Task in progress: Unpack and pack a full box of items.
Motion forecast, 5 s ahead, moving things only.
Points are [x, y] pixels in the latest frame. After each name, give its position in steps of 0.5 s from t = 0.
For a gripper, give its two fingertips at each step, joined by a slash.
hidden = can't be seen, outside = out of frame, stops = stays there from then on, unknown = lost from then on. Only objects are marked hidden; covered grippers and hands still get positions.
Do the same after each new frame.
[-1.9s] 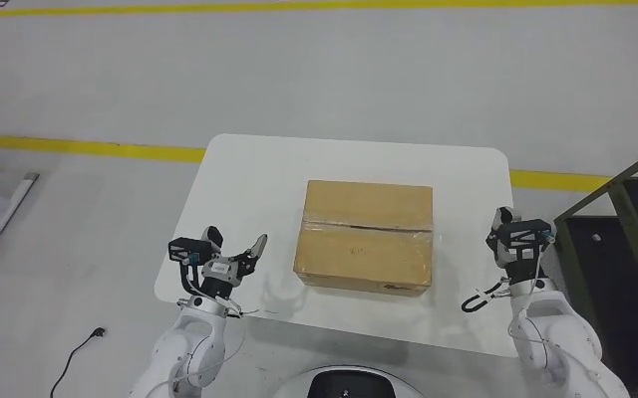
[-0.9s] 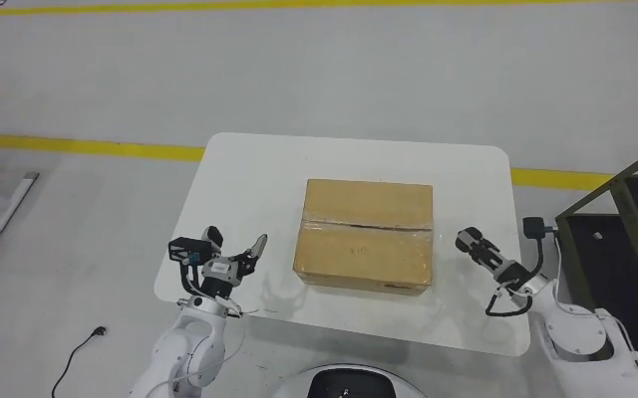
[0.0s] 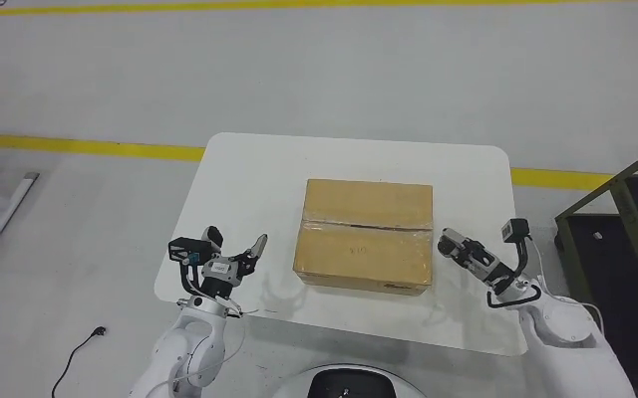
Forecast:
clear packing tape: [368, 227] [369, 226] [362, 224] [353, 220] [339, 217] [316, 209] [299, 205] [291, 205] [275, 203] [258, 201] [255, 204]
robot's left gripper: [211, 229]/[268, 237] [211, 229]/[268, 237] [211, 229]/[268, 237] [211, 229]/[268, 237] [183, 227]/[241, 224] [168, 227]/[228, 220] [152, 230]/[212, 217] [143, 229]/[204, 215] stops
robot's right gripper: [444, 228]/[440, 238] [436, 224]/[436, 224] [404, 205]/[404, 206] [376, 189]/[376, 189] [346, 191]/[347, 191] [276, 183]/[276, 183] [251, 171]/[251, 171] [249, 176]/[249, 176] [231, 170]/[231, 170] [206, 164]/[206, 164] [193, 178]/[208, 184]

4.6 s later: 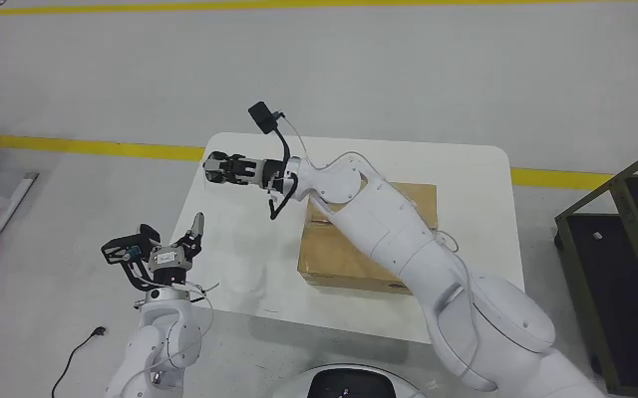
clear packing tape: [254, 201] [255, 205] [256, 208] [256, 209] [256, 209] [256, 209] [256, 209] [254, 211] [252, 214] stops
robot's left gripper: [143, 229]/[204, 215] [143, 229]/[204, 215] [144, 229]/[205, 215] [203, 242]/[255, 247] [207, 245]/[258, 249] [235, 243]/[280, 236] [236, 230]/[277, 217] [238, 220]/[270, 209] [248, 212]/[249, 212] [216, 222]/[248, 213] [184, 230]/[233, 217]
robot's right gripper: [204, 165]/[204, 166] [192, 175]/[215, 184] [193, 163]/[229, 178] [192, 164]/[228, 178] [194, 164]/[229, 178] [193, 164]/[229, 178] [195, 165]/[229, 179] [197, 173]/[216, 180] [203, 162]/[235, 175] [234, 154]/[262, 171] [251, 169]/[271, 183]

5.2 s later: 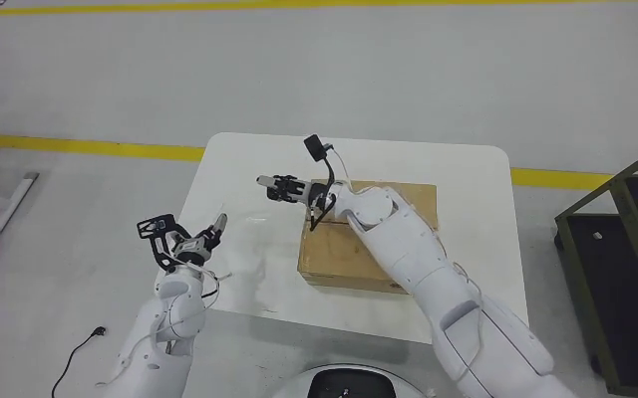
brown cardboard box: [370, 237] [369, 236] [368, 236] [367, 235] [365, 235] [365, 235] [365, 235] [365, 235] [365, 235] [357, 237] [351, 239]
robot's left gripper: [179, 230]/[227, 216] [174, 225]/[221, 207] [165, 224]/[209, 202] [160, 223]/[205, 201] [156, 220]/[202, 199] [185, 211]/[234, 200] [203, 210]/[252, 204] stops
robot's right gripper: [257, 179]/[269, 188] [281, 194]/[281, 194] [294, 198]/[294, 198] [303, 199]/[304, 199] [308, 196]/[308, 197] [315, 171]/[316, 171] [359, 187]/[360, 187] [447, 167]/[448, 167] [458, 220]/[458, 220] [421, 238]/[421, 238] [438, 222]/[438, 222]

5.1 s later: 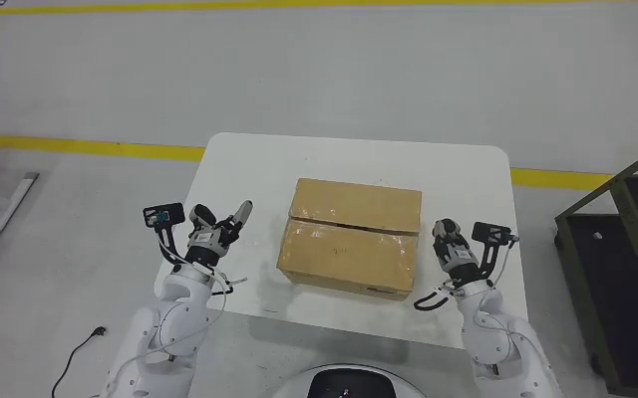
brown cardboard box: [351, 239] [351, 239] [351, 239] [351, 239] [351, 239] [351, 239] [351, 240] [351, 243] [355, 221] [361, 208] [356, 211]
robot's left gripper: [203, 210]/[252, 204] [269, 193]/[319, 231] [280, 194]/[327, 236] [297, 183]/[336, 227] [301, 178]/[333, 224] [309, 169]/[338, 214] [320, 184]/[322, 186] [313, 176]/[326, 190] [286, 132]/[332, 169] [278, 123]/[325, 154] [262, 122]/[312, 148]
robot's right gripper: [435, 221]/[436, 221] [424, 214]/[424, 214] [428, 219]/[428, 219] [427, 214]/[428, 214] [434, 217]/[435, 217] [434, 215]/[434, 215] [444, 209]/[445, 209] [453, 205]/[453, 206] [452, 208]/[453, 209] [458, 210]/[459, 210] [456, 227]/[457, 227]

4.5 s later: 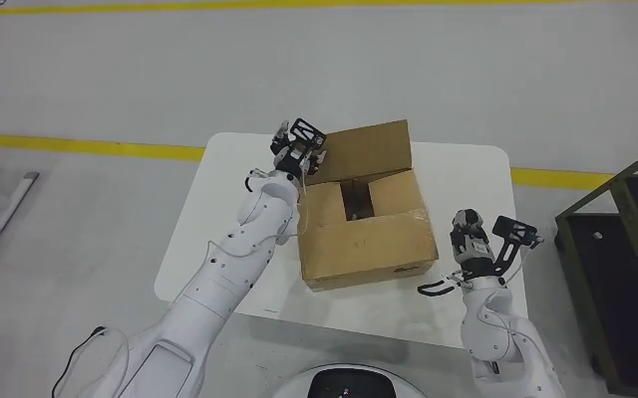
brown cardboard box: [361, 208] [356, 211] [351, 213] [346, 216] stops
robot's left gripper: [278, 123]/[325, 154] [262, 122]/[312, 148] [266, 123]/[315, 150] [265, 119]/[319, 142] [272, 151]/[329, 181] [267, 170]/[324, 204] [270, 179]/[323, 211] [283, 187]/[324, 227] [279, 194]/[320, 228] [264, 209]/[302, 230] [272, 217]/[307, 244]
robot's right gripper: [458, 210]/[459, 210] [456, 227]/[457, 227] [425, 240]/[426, 240] [421, 242]/[422, 242] [442, 215]/[443, 215] [452, 213]/[453, 213] [452, 213]/[453, 213] [449, 216]/[450, 216] [451, 217]/[452, 217] [448, 220]/[448, 220] [443, 229]/[443, 229]

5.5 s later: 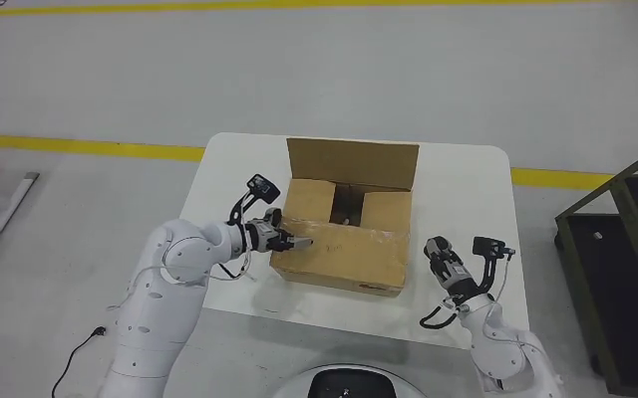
brown cardboard box: [346, 216] [360, 214] [362, 215] [360, 224] [358, 235] [358, 236] [355, 235] [339, 234] [333, 233] stops
robot's left gripper: [278, 216]/[313, 244] [289, 213]/[313, 246] [308, 225]/[326, 274] [293, 223]/[307, 274] [274, 212]/[298, 251] [274, 212]/[298, 251] [274, 212]/[298, 251] [268, 206]/[298, 244] [277, 201]/[313, 240] [282, 203]/[318, 244] [292, 196]/[329, 241]
robot's right gripper: [427, 239]/[427, 239] [421, 235]/[422, 235] [431, 219]/[432, 219] [382, 261]/[382, 261] [363, 298]/[364, 298] [430, 229]/[431, 229] [434, 243]/[434, 243] [396, 247]/[397, 247] [415, 229]/[415, 229] [418, 229]/[418, 229] [423, 231]/[424, 231]

